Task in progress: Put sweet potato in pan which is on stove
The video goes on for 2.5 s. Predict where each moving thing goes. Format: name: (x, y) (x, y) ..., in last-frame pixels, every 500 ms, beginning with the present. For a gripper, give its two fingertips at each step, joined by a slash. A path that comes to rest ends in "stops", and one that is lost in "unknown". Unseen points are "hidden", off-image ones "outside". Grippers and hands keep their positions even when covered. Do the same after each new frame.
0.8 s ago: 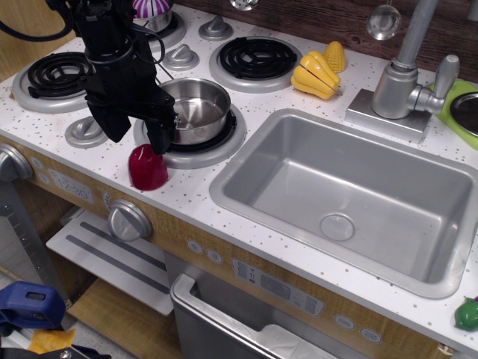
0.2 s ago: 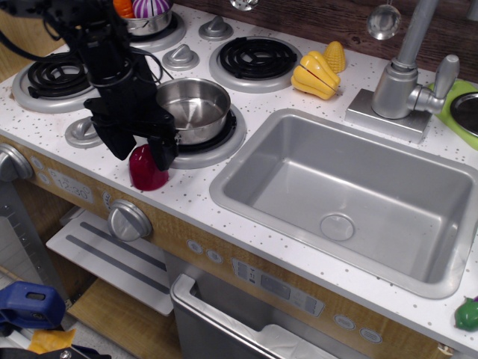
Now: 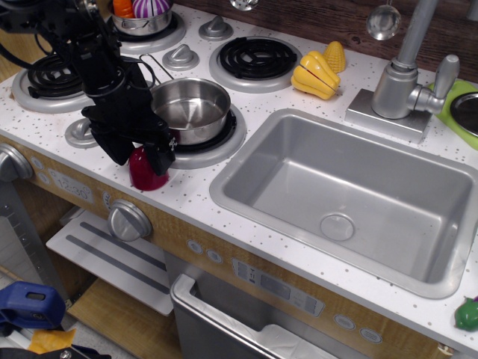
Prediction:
dark red toy sweet potato: (148, 168) (143, 167) (140, 139) (155, 89) (168, 87) (177, 103)
black robot gripper: (121, 165)/(161, 176) (122, 173)/(158, 181) (119, 142)/(155, 158) (135, 90)/(170, 109) (149, 89)/(182, 106) (153, 93)/(187, 109)

